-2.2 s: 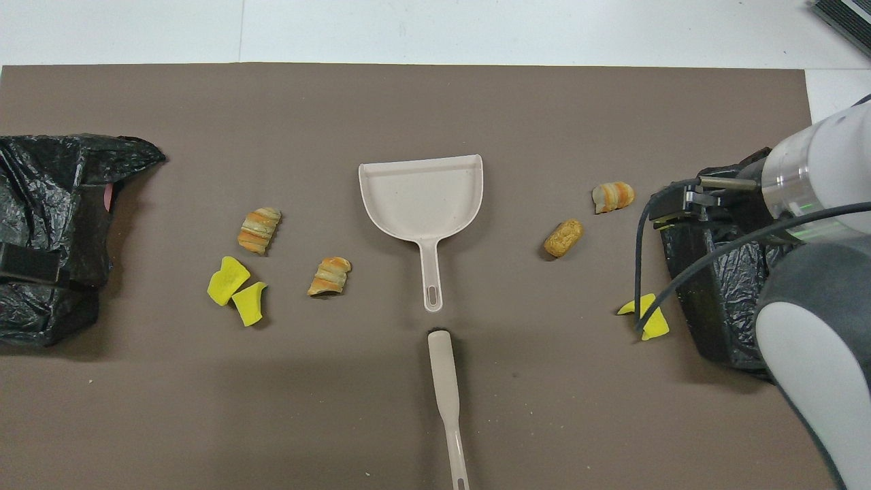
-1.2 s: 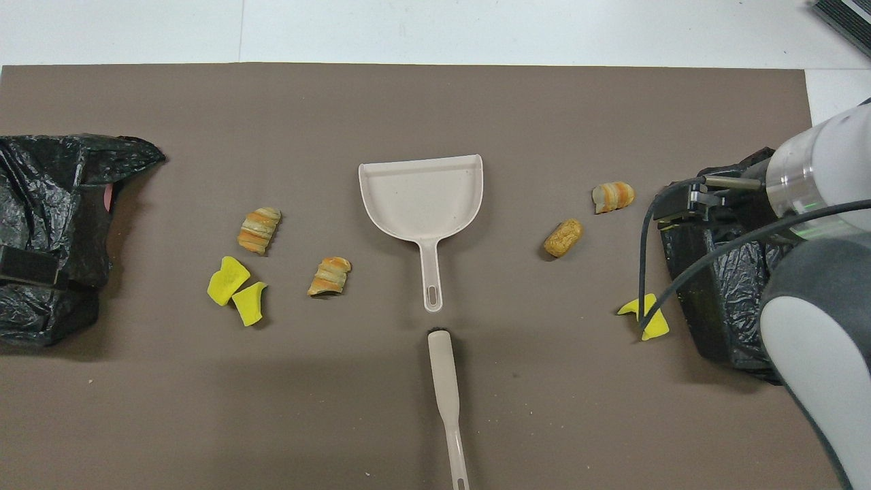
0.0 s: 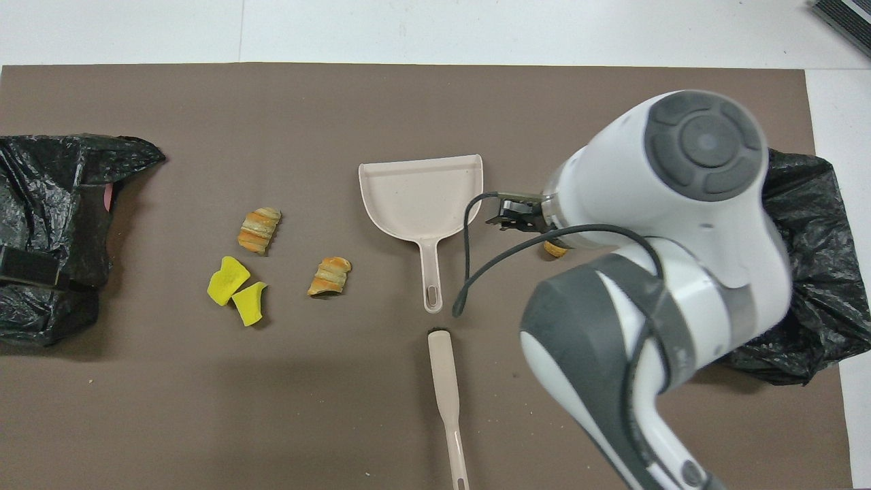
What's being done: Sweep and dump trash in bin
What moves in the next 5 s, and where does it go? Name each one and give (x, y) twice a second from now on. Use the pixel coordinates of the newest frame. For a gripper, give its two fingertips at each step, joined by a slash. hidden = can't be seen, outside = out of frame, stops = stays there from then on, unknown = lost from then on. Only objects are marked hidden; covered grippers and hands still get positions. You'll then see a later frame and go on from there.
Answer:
beige dustpan: (422, 218) (422, 218) (422, 218) (422, 217) (435, 212) (421, 187) (435, 206) (440, 224) stops
beige hand brush: (448, 408) (448, 408) (448, 408) (448, 408) (448, 408) (448, 408) (448, 408) (448, 408) (448, 408) (436, 414) (396, 412)
robot's left gripper: (58, 281)/outside (61, 282)/outside (63, 283)/outside (114, 289)/(42, 284) (201, 298)/(139, 287) (283, 330)/(229, 308) (376, 379)/(325, 358) (453, 426)/(401, 412) (467, 438)/(432, 431) (450, 437)/(436, 436) (403, 439)/(388, 439)
robot's right gripper: (569, 234)/(504, 222) (487, 237)/(431, 229) (460, 262)/(409, 258) (452, 270)/(418, 268) (447, 262)/(429, 261) (474, 237)/(459, 247) (504, 227)/(496, 243) stops

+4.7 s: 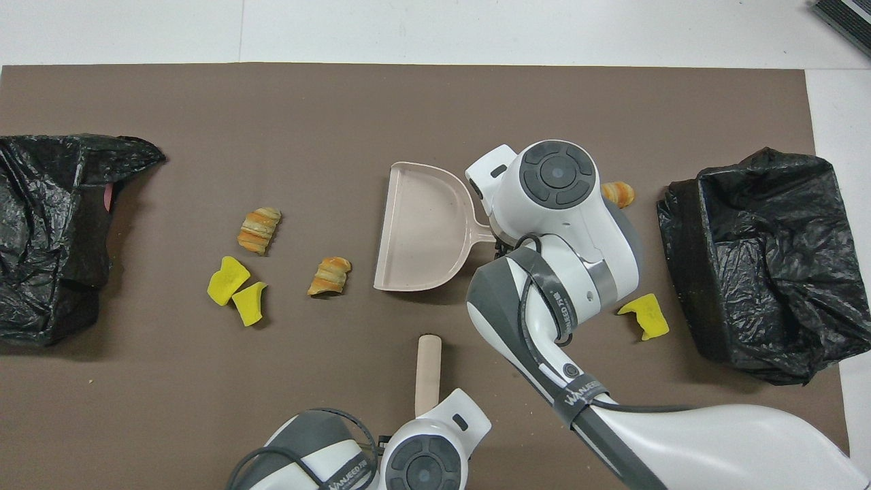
beige dustpan: (440, 227) (440, 227) (444, 250) (447, 267) (441, 270) stops
beige hand brush: (426, 419) (370, 406) (297, 365) (240, 342) (224, 335) (265, 314) (346, 301) (372, 295) (282, 261) (225, 241) (308, 263)
striped croissant piece: (259, 229) (259, 229) (259, 229) (259, 229) (259, 229) (279, 212) (288, 204) (288, 204) (288, 204) (296, 208) (355, 241)
golden croissant piece: (329, 275) (329, 275) (329, 275) (329, 275) (329, 275) (333, 274) (393, 254) (433, 245) stops
yellow sponge piece: (227, 279) (227, 279) (227, 279) (227, 279) (227, 276) (278, 255) (368, 241) (411, 239) (389, 244) stops
yellow sponge piece: (249, 304) (249, 304) (249, 304) (249, 304) (249, 304) (290, 290) (376, 277) (423, 274) (411, 274) stops
robot's left gripper: (432, 441)/(417, 440) (380, 425)/(365, 427) (309, 375)/(293, 381) (250, 352)/(235, 359) (228, 351)/(214, 357) (269, 325)/(255, 329) (357, 315)/(344, 316) (385, 316)/(371, 316) (281, 278)/(266, 277) (221, 256)/(207, 254) (313, 286)/(302, 279)
robot's right gripper: (504, 227)/(501, 245) (504, 228)/(501, 246) (506, 240)/(505, 258) (506, 253)/(506, 270) (500, 255)/(500, 272) stops

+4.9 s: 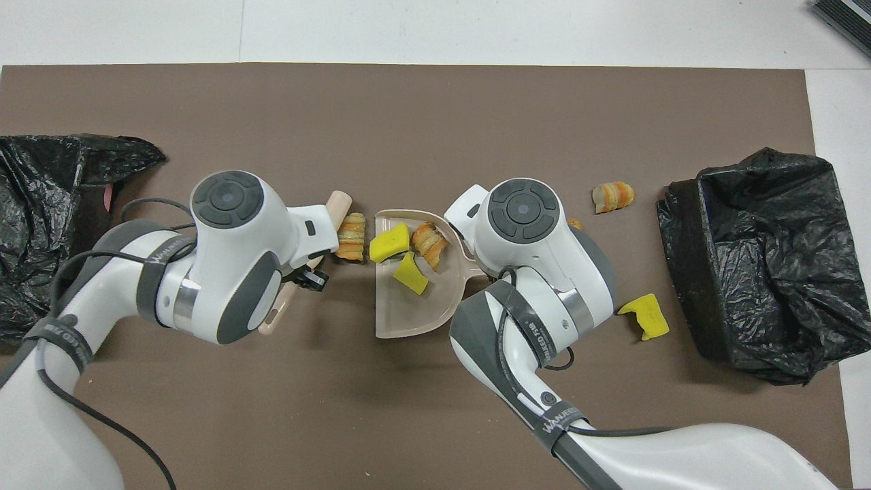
beige dustpan: (435, 274) (436, 274) (443, 263) (502, 220) (595, 195) (716, 204) (808, 246) (834, 275) (835, 275) (849, 267) (784, 230)
beige hand brush: (305, 261) (337, 277) (316, 290) (345, 356) (382, 398) (404, 407) stops
striped croissant piece: (351, 237) (390, 278) (412, 286) (468, 246) (560, 226) (679, 241) (776, 285) (796, 308) (768, 305) (757, 302) (757, 302)
golden croissant piece: (429, 245) (435, 247) (444, 238) (507, 200) (601, 175) (718, 179) (809, 218) (816, 241) (779, 241) (770, 241) hidden
yellow sponge piece: (389, 244) (406, 250) (420, 243) (480, 201) (576, 177) (697, 189) (788, 232) (794, 258) (755, 258) (743, 256) hidden
yellow sponge piece: (411, 274) (433, 275) (449, 266) (510, 228) (606, 208) (729, 219) (823, 256) (834, 275) (794, 273) (781, 272) (779, 273)
robot's left gripper: (306, 281)/(295, 275) (368, 304)/(356, 300) (319, 303)/(305, 301) (329, 367)/(313, 368) (411, 426)/(396, 427) (421, 421)/(385, 424) (372, 369)/(314, 372) (275, 295)/(214, 300) (165, 241)/(99, 242) (100, 241)/(26, 247) (109, 244)/(36, 248)
robot's right gripper: (495, 258)/(495, 276) (496, 258)/(496, 276) (499, 253)/(499, 271) (564, 210)/(563, 229) (669, 190)/(667, 210) (811, 206)/(810, 227) outside outside outside outside outside

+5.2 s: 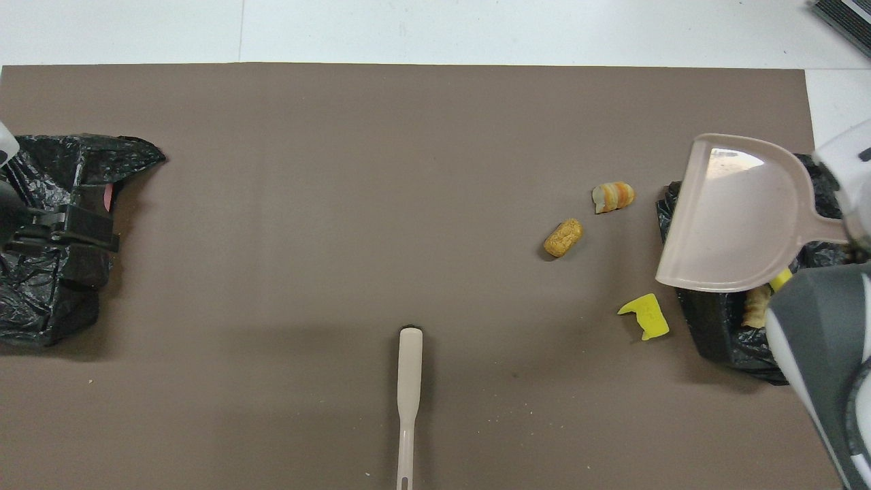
beige dustpan: (751, 214) (584, 185) (478, 187) (416, 194) stops
robot's left gripper: (109, 242)/(36, 247) (107, 234)/(34, 235) (106, 234)/(33, 235) (105, 234)/(32, 235) (105, 234)/(32, 235) (105, 235)/(32, 235) (106, 232)/(34, 231) (188, 220)/(122, 211) (304, 210)/(251, 195) (397, 230)/(347, 219) (436, 256)/(389, 249)
robot's right gripper: (867, 222)/(859, 246) (652, 241)/(634, 255) (507, 231)/(487, 235) (416, 238)/(397, 237) (417, 239)/(399, 238) (433, 246)/(391, 246) (432, 302)/(374, 303) (431, 383)/(370, 382) (437, 441)/(384, 436) (428, 447)/(386, 441) (412, 448)/(397, 446)

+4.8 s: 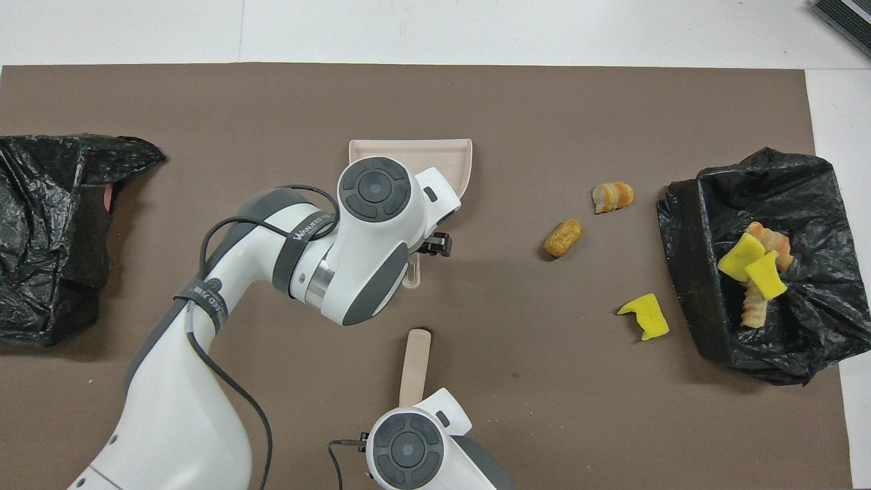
beige dustpan: (410, 201) (418, 196) (394, 163) (375, 160) (383, 227) (410, 257) (416, 260) stops
beige hand brush: (410, 408) (439, 402) (549, 385) (629, 374) (674, 363) (694, 354) (632, 341) (587, 297) (516, 307) (490, 310) (509, 284)
hooked yellow sponge piece: (645, 316) (645, 316) (645, 316) (645, 316) (645, 316) (645, 316) (594, 299) (553, 263) (487, 268) (460, 272) (473, 253)
brown oval nugget: (562, 238) (562, 238) (562, 238) (562, 238) (562, 238) (562, 238) (562, 238) (548, 221) (503, 216) (494, 215) (494, 215)
robot's left gripper: (430, 247)/(381, 239) (418, 250)/(396, 247) (372, 221)/(356, 216) (308, 207)/(298, 192) (301, 230)/(301, 212) (339, 271)/(338, 254) (343, 281)/(341, 264) (349, 285)/(346, 269) stops
robot's right gripper: (413, 448)/(397, 446) (432, 443)/(418, 440) (546, 422)/(531, 417) (638, 410)/(621, 407) (690, 398)/(673, 396) (714, 391)/(697, 391) (646, 381)/(631, 382) (597, 322)/(583, 323) (528, 335)/(515, 337) (502, 348)/(487, 352) (524, 318)/(509, 322)

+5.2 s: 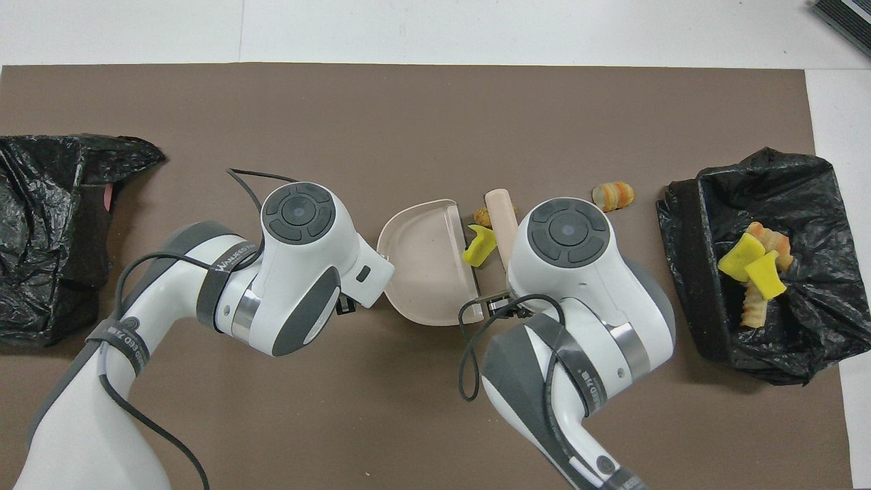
beige dustpan: (419, 263) (419, 263) (419, 263) (419, 263) (419, 263) (419, 263) (417, 262) (415, 261) (415, 261) (414, 261) (399, 255)
beige hand brush: (517, 274) (589, 234) (636, 210) (629, 211) (547, 245) (479, 277) (478, 287) (537, 284) (515, 292) (477, 303) (479, 330)
hooked yellow sponge piece: (479, 245) (490, 244) (490, 244) (490, 244) (490, 244) (410, 272) (405, 284) (404, 284) (404, 284) (403, 283) (391, 277)
brown oval nugget: (494, 215) (494, 215) (494, 215) (494, 215) (494, 215) (426, 239) (419, 250) (418, 249) (419, 247) (420, 244) (409, 238)
small orange-striped croissant piece: (612, 196) hidden (612, 196) (612, 196) hidden hidden hidden (491, 253) (466, 264) (436, 276) (425, 270)
robot's right gripper: (535, 307)/(520, 311) (601, 265)/(586, 267) (646, 235)/(632, 236) (643, 237)/(629, 238) (560, 274)/(547, 276) (481, 316)/(467, 318) (472, 325)/(457, 325) (553, 312)/(539, 313) (534, 331)/(521, 334) (494, 340)/(480, 343) (491, 365)/(475, 366)

